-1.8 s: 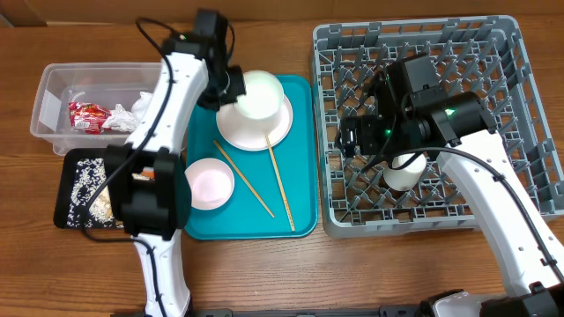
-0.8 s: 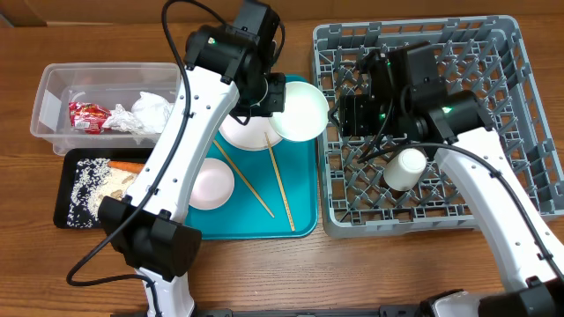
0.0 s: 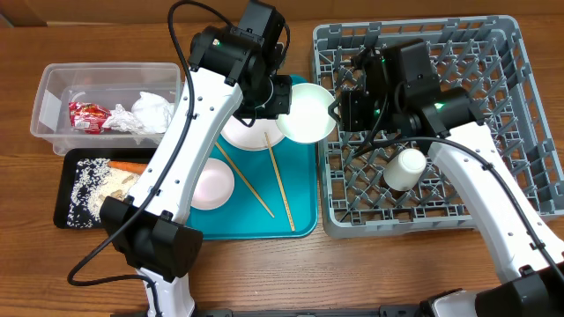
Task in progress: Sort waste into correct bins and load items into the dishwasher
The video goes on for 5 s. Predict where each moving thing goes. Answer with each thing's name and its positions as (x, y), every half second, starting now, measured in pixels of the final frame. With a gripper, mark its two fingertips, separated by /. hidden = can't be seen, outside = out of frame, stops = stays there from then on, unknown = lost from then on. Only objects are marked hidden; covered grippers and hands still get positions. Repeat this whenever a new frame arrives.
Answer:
white bowl: (307, 114) (307, 114) (309, 114) (331, 88) (365, 67) (398, 46) (400, 56) (390, 64) (386, 84) (384, 102) (384, 104)
robot's left gripper: (277, 111)/(277, 111) (278, 112)/(278, 112) (276, 113)/(284, 113) (238, 105)/(278, 103) (222, 103)/(268, 98) stops
robot's right gripper: (329, 111)/(343, 110) (329, 113)/(337, 112) (334, 110)/(334, 110) (366, 71)/(366, 71) (399, 20)/(399, 20) (402, 33)/(403, 33) (399, 43)/(399, 43) (375, 54)/(376, 50) (357, 70)/(360, 61) (348, 68)/(354, 60) (402, 76)/(412, 74)

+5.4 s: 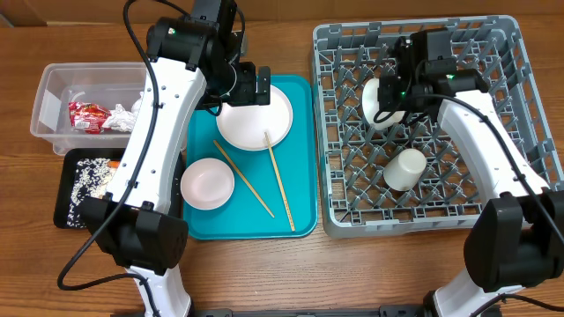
robot's left gripper: (222, 103)/(268, 98) (222, 103)/(268, 98) (222, 103)/(268, 98) (222, 103)/(268, 98) (222, 103)/(268, 98) (223, 102)/(268, 97) (186, 115)/(232, 105) (120, 116)/(169, 96) (93, 118)/(141, 94) (87, 120)/(136, 95) (87, 120)/(136, 95)
robot's right gripper: (379, 95)/(387, 94) (375, 93)/(380, 93) (391, 94)/(395, 95) (367, 102)/(377, 103) (366, 101)/(380, 103) (365, 128)/(383, 132) (316, 147)/(334, 146) (253, 162)/(274, 156) (225, 187)/(246, 177) (223, 179)/(242, 171) (228, 177)/(239, 173)

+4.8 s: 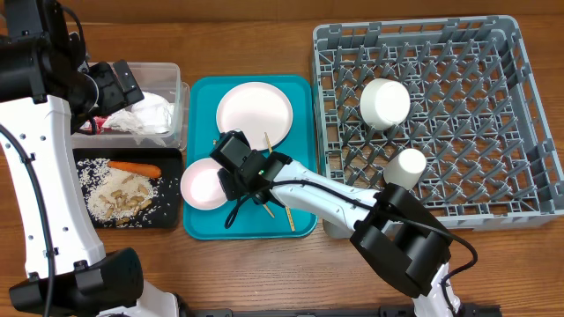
pink bowl: (207, 183) (207, 183) (199, 175) (279, 68) (422, 51) (496, 45) (465, 54) (443, 60) (423, 77) stops
robot's right gripper: (229, 179)/(241, 174) (233, 176)/(237, 174) (227, 162)/(227, 162) (310, 66)/(310, 66) (486, 33)/(486, 33) (505, 21)/(505, 21) (453, 33)/(453, 33) (426, 42)/(430, 29) (403, 46)/(420, 19) (336, 57)/(370, 37) (245, 124)/(271, 113)

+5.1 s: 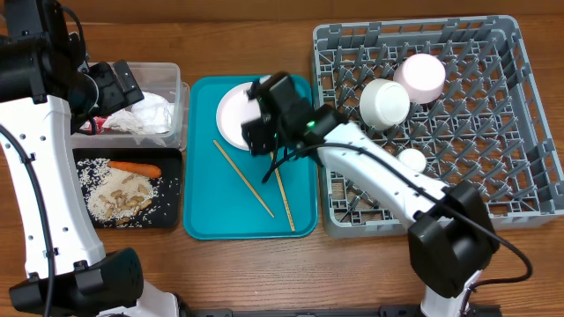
wooden chopstick: (279, 181) (279, 181) (279, 181) (279, 181) (278, 179) (278, 177) (303, 159) (339, 136) (345, 170) stops
robot's right gripper: (245, 133)/(271, 123) (252, 166)/(279, 154) (258, 171)/(282, 161) (263, 171)/(279, 164) (269, 169)/(274, 167) (269, 167)/(270, 167) (320, 112)/(321, 112) (349, 117)/(354, 116) (357, 116)/(359, 116) (279, 120)/(285, 118) (233, 177)/(245, 170)

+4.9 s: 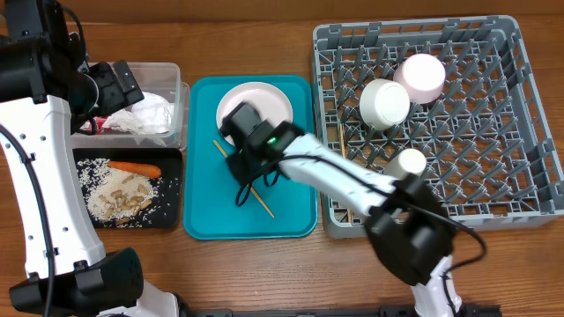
wooden chopstick: (243, 179) (237, 186) (240, 185) (240, 185) (240, 184) (240, 173) (267, 146) (338, 119) (339, 122) (340, 125) (340, 127)
robot's right gripper: (237, 169)/(246, 164) (236, 185)/(251, 174) (238, 182)/(249, 174) (238, 182)/(248, 175) (240, 181)/(243, 179) (241, 180)/(242, 179) (273, 120)/(273, 120) (337, 108)/(337, 108) (332, 116)/(332, 116) (329, 127)/(339, 126) (318, 99)/(336, 98)

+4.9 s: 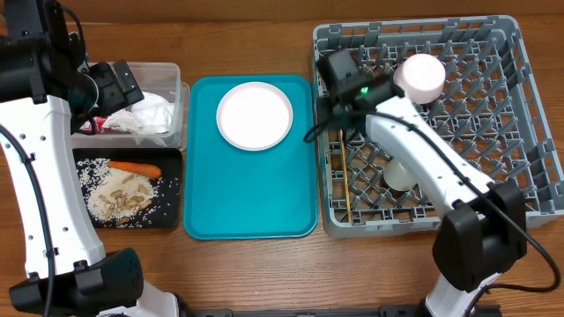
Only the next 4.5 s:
pale pink plate: (254, 116) (254, 116) (254, 116) (254, 116) (254, 116) (250, 116) (245, 116) (255, 113) (336, 79) (400, 65)
robot's right gripper: (325, 112)/(342, 111) (259, 98)/(300, 97) (264, 112)/(286, 114) (269, 122)/(287, 126) (281, 131)/(294, 134) (287, 133)/(290, 134) (287, 129)/(287, 129) (300, 100)/(300, 100) (368, 71)/(368, 71) (429, 58)/(429, 58)

